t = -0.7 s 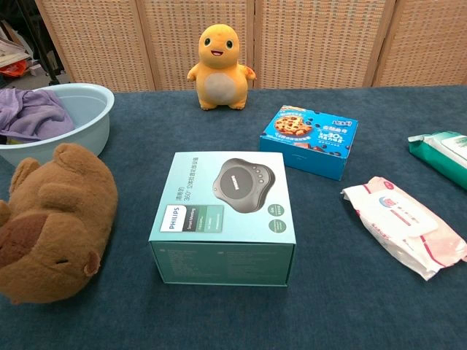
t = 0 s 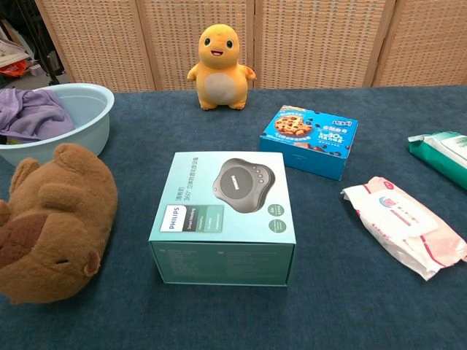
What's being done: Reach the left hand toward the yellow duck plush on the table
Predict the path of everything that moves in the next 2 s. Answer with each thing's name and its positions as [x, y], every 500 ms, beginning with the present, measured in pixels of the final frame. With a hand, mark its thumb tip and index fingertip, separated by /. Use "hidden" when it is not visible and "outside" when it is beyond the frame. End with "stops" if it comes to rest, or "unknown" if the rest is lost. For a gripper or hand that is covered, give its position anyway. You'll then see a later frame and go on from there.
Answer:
left robot hand: outside outside [80, 15]/[104, 5] [156, 49]/[172, 42] [184, 48]/[197, 41]

